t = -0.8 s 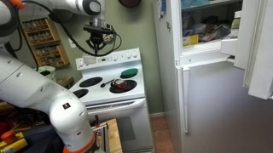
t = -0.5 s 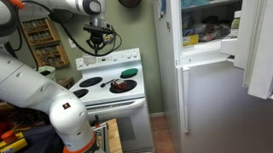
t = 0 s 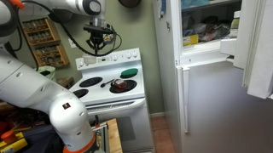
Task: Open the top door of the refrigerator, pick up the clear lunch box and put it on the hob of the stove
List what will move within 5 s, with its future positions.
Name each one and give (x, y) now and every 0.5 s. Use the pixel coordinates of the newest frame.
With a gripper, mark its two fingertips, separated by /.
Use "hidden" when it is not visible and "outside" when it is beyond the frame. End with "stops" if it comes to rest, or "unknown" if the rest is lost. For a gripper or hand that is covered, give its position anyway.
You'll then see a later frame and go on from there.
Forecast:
clear plastic lunch box: (90, 60) (90, 60) (90, 60) (90, 60) (90, 60) (91, 60) (94, 63) (98, 71) (99, 75) (98, 79) (98, 86)
gripper: (97, 55)/(97, 55) (97, 55)/(97, 55) (97, 55)/(97, 55) (97, 55)/(97, 55) (97, 55)/(97, 55) (98, 57)/(98, 57) (100, 59)/(100, 59) (105, 68)/(105, 68) (105, 71)/(105, 71) (103, 76)/(103, 76) (102, 83)/(102, 83)

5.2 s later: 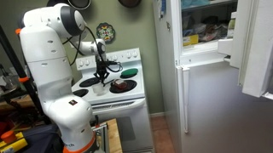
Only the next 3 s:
gripper: (103, 84)/(103, 84) (107, 81)/(101, 82) (103, 76)/(91, 76) (100, 70)/(88, 71) (99, 67)/(86, 67) (100, 63)/(87, 64) (100, 62)/(87, 63)

